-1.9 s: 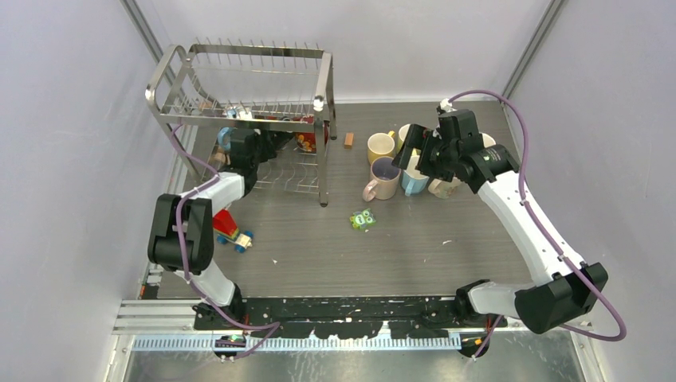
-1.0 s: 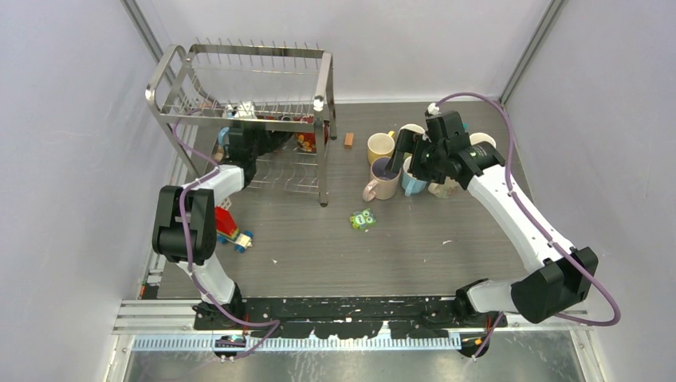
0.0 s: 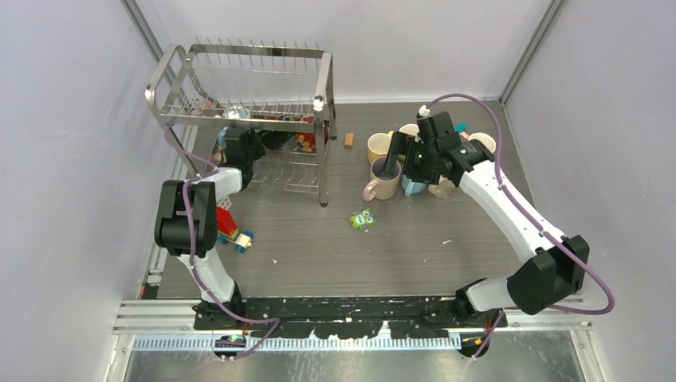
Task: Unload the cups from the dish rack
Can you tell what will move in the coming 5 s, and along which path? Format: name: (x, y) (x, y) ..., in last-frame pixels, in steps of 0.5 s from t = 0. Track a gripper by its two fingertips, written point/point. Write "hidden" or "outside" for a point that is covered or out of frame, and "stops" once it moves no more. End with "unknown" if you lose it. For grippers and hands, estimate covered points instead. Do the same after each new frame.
robot's left gripper: (250, 147)/(259, 143) (247, 149)/(263, 143) (251, 140)/(267, 138) (253, 133)/(267, 134) (255, 130)/(265, 132) (256, 132)/(261, 132) (254, 138)/(258, 139) (258, 148)/(261, 148) (262, 153)/(265, 153) (259, 146)/(270, 147) (265, 145)/(272, 147)
robot's right gripper: (382, 172)/(412, 179) (381, 173)/(411, 180) (380, 176)/(410, 182) (379, 176)/(409, 182) (379, 177)/(408, 182) (378, 178)/(407, 183) (377, 180)/(406, 185) stops

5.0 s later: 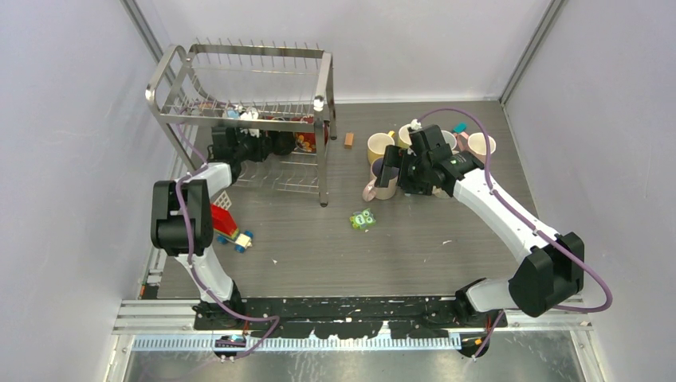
black mug: (280, 138) (277, 138) (276, 138) (275, 140) (275, 147) (275, 155) (275, 162) (285, 181) (301, 205) (319, 216) (336, 210)
robot's left gripper: (265, 145)/(272, 147) (270, 147)/(274, 148) (271, 151)/(276, 152) (272, 153)/(275, 153) (271, 164)/(275, 164) (268, 166)/(272, 166) (271, 177)/(275, 177) (276, 197)/(280, 196) (296, 225)/(301, 225) (320, 239)/(324, 238) (340, 228)/(342, 226)
robot's right gripper: (377, 185)/(405, 190) (377, 186)/(406, 192) (377, 188)/(406, 193) (377, 188)/(406, 194) (376, 189)/(405, 195) (375, 188)/(403, 194) (374, 189)/(403, 195) (370, 192)/(398, 200) (367, 198)/(393, 206) (364, 204)/(388, 216) (357, 203)/(375, 218)

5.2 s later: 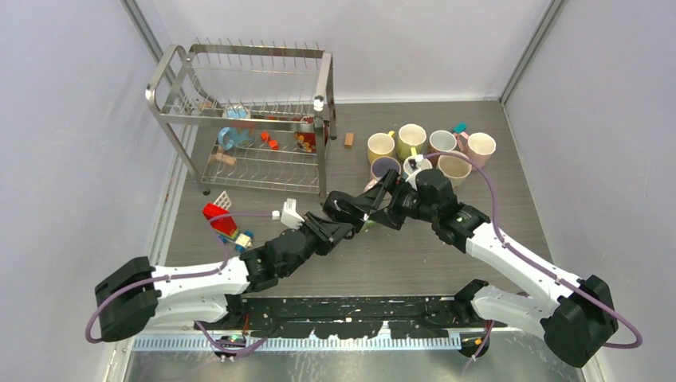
black mug: (344, 208) (351, 201) (351, 201) (372, 208) (407, 212) (450, 214) (487, 212) (492, 192) (487, 183) stops
robot's left gripper: (349, 227)/(351, 224) (359, 218)/(359, 215) (358, 217)/(357, 214) (355, 233)/(356, 215) (324, 218)/(339, 204) (324, 218)/(343, 209) (321, 214)/(340, 209) stops
robot's right gripper: (354, 201)/(369, 215) (351, 197)/(357, 206) (353, 197)/(355, 199) (366, 204)/(368, 206) (393, 210)/(396, 211) (449, 213)/(452, 215) (476, 202)/(478, 205) (480, 183)/(482, 186) (477, 174)/(480, 177) (475, 165)/(484, 174) (481, 156)/(494, 171)

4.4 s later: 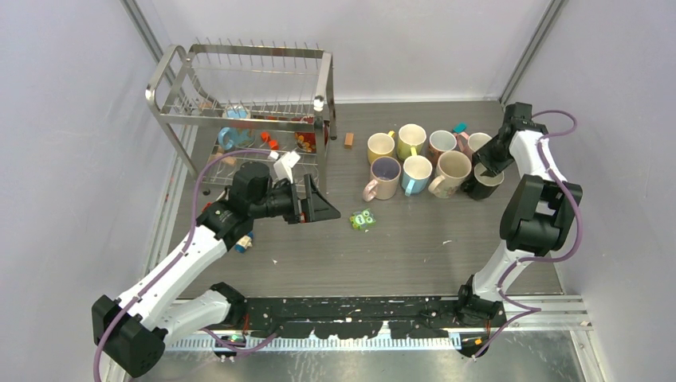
robot's left gripper: (321, 216)/(339, 213) (320, 215)/(338, 212) (315, 212)/(333, 208) (298, 210)/(320, 205) (264, 193)/(292, 184) (236, 170)/(262, 157) (221, 157)/(245, 144) (213, 139)/(238, 128) (217, 134)/(239, 127) (229, 132)/(240, 128) (233, 132)/(237, 130)
robot's right gripper: (475, 166)/(483, 175) (480, 158)/(492, 172) (467, 149)/(491, 171) (433, 160)/(461, 179) (421, 167)/(447, 184) (414, 172)/(440, 189) (411, 175)/(435, 191) (409, 176)/(434, 192) stops

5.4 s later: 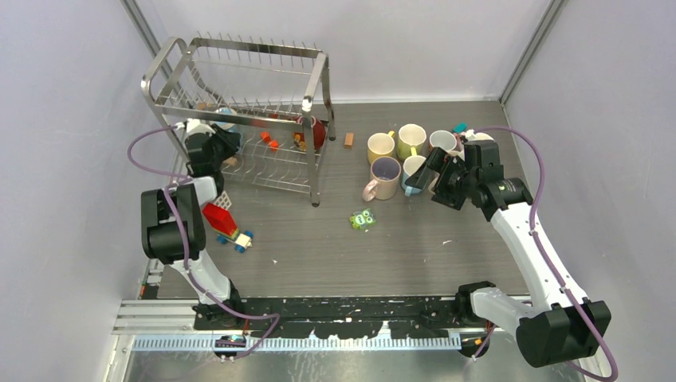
blue patterned mug with orange interior: (225, 127) (225, 134) (226, 136) (226, 137) (224, 138) (235, 141) (239, 150) (241, 154) (242, 156) (255, 172) (272, 192)
robot's left gripper: (233, 138)/(237, 135) (235, 143)/(239, 140) (232, 159)/(244, 149) (233, 158)/(242, 151) (232, 156)/(237, 153) (243, 162)/(248, 160) (246, 175)/(251, 173) (248, 176)/(253, 175) (247, 178)/(252, 176) (256, 191)/(262, 190) (271, 209)/(276, 207)
robot's right gripper: (407, 182)/(432, 197) (407, 184)/(432, 198) (407, 184)/(432, 198) (407, 184)/(432, 198) (407, 184)/(432, 198) (407, 185)/(431, 199) (405, 186)/(429, 200) (404, 186)/(427, 200) (402, 185)/(426, 199) (389, 188)/(411, 201) (364, 203)/(385, 215)

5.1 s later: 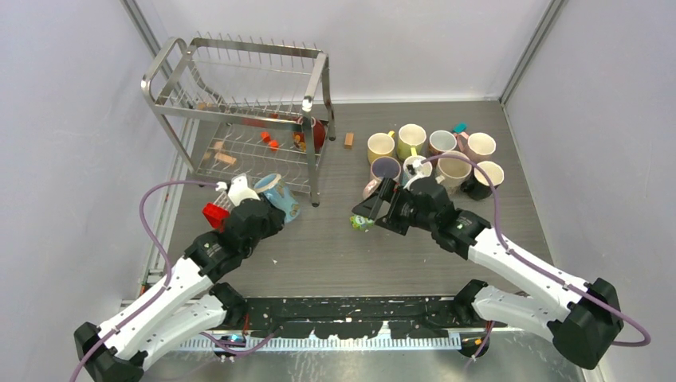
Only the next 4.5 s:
blue patterned mug with orange interior: (277, 197) (295, 221) (306, 216) (315, 212) (324, 207) (334, 214) (364, 225) (410, 233) (411, 229) (402, 223)
robot's left gripper: (277, 214)/(282, 212) (293, 233)/(296, 230) (307, 227)/(309, 223) (321, 223)/(322, 219) (330, 219)/(330, 215) (328, 230)/(328, 214) (315, 240)/(325, 227) (298, 229)/(322, 223) (282, 225)/(309, 218) (281, 220)/(308, 212)
robot's right gripper: (354, 209)/(376, 221) (330, 223)/(350, 233) (322, 220)/(339, 232) (324, 201)/(334, 213) (327, 202)/(330, 206) (327, 205)/(329, 207) (352, 217)/(355, 219) (400, 231)/(405, 233) (393, 227)/(398, 228) (384, 220)/(388, 221)

